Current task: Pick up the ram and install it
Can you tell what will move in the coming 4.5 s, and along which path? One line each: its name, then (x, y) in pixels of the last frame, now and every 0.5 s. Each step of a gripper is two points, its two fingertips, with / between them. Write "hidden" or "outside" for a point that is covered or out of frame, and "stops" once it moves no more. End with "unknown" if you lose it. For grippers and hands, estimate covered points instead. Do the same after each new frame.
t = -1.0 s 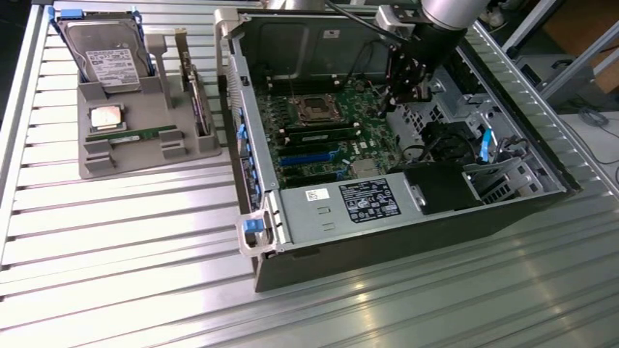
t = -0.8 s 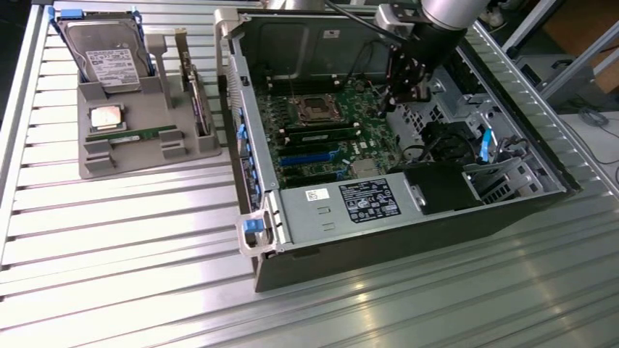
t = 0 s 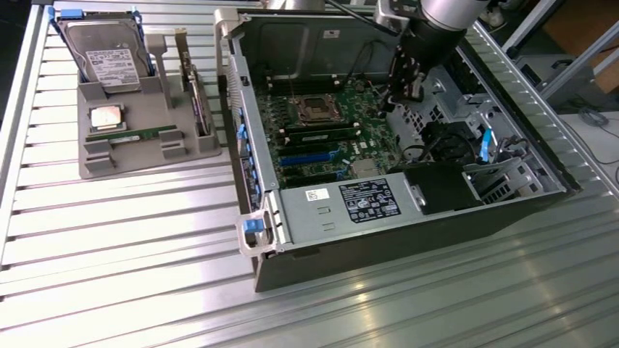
black robot gripper: (381, 110)/(400, 113) (382, 108)/(396, 113) (384, 106)/(391, 113) (386, 104)/(387, 113) (388, 104)/(385, 112) (390, 104)/(383, 112) (393, 104)/(382, 111) (395, 104)/(381, 109) stops

